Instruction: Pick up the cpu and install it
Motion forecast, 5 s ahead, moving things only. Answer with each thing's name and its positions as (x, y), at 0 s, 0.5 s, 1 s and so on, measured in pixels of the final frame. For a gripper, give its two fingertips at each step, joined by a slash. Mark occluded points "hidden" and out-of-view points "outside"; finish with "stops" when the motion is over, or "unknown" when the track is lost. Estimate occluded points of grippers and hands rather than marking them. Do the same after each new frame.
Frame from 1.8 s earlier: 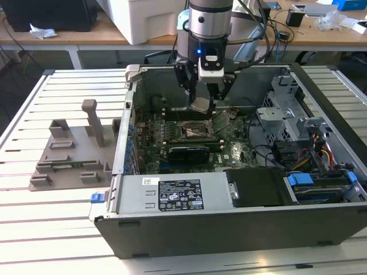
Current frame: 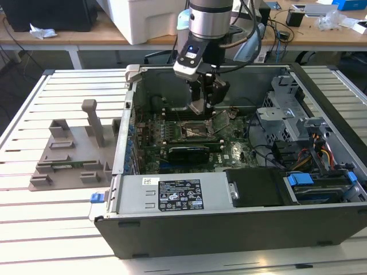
square silver CPU: (198, 107) (197, 108) (197, 110) (196, 112) (195, 114) (195, 116) (195, 118) (194, 122) (194, 125) (194, 127) (194, 128)
gripper: (206, 113)/(196, 103) (203, 114)/(197, 103) (202, 115)/(198, 104) (200, 119)/(198, 108) (200, 121)/(198, 110) (199, 123)/(197, 112) (198, 125)/(196, 114) (198, 128)/(196, 117) (197, 132)/(195, 121) stops

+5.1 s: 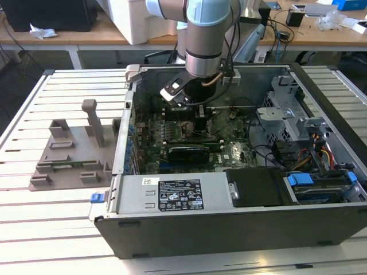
gripper: (196, 135)/(195, 124) (196, 135)/(195, 124) (196, 136)/(195, 123) (197, 134)/(195, 121) (197, 126)/(195, 116) (197, 112)/(197, 111) (197, 109)/(197, 109) (210, 109)/(210, 109) (222, 109)/(222, 109) (235, 113)/(235, 113) (234, 117)/(234, 117)

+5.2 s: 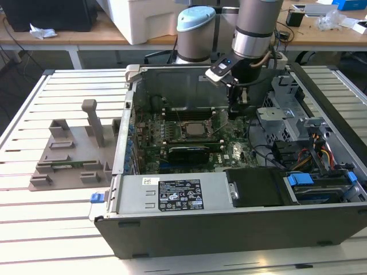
hinged metal socket cover: (219, 121) (215, 119) (211, 119) (208, 119) (206, 119) (201, 123) (196, 128) stops
gripper: (230, 117)/(230, 117) (224, 117)/(224, 117) (219, 118)/(219, 117) (216, 118)/(216, 117) (214, 118)/(214, 118) (209, 118)/(209, 118) (201, 121)/(201, 121) (194, 124)/(194, 124) (188, 126)/(188, 126) (184, 127)/(184, 127) (183, 128)/(183, 128)

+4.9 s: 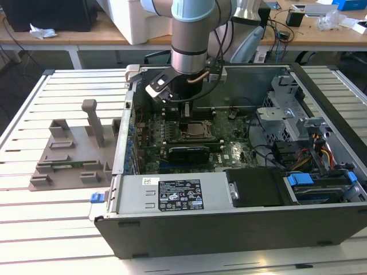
gripper: (183, 128)/(183, 128) (185, 128)/(185, 128) (187, 127)/(187, 127) (192, 127)/(192, 127) (197, 127)/(197, 127) (189, 127)/(189, 127) (185, 126)/(185, 126) (184, 126)/(184, 126) (184, 127)/(184, 127) (185, 127)/(185, 127) (187, 127)/(187, 126)

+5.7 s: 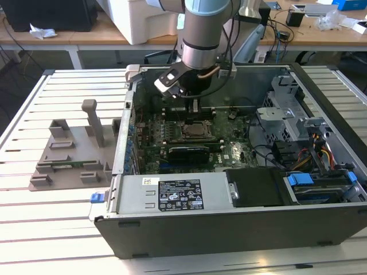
gripper: (189, 122)/(189, 122) (197, 122)/(197, 122) (198, 119)/(198, 119) (199, 111)/(199, 111) stops

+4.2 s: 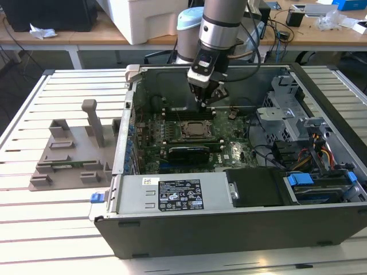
gripper: (200, 112)/(200, 112) (200, 112)/(200, 112) (201, 113)/(201, 113) (202, 114)/(202, 114) (203, 114)/(202, 114) (203, 114)/(203, 114) (202, 109)/(202, 109) (202, 110)/(201, 110) (200, 110)/(200, 110) (188, 111)/(188, 111) (168, 109)/(167, 108)

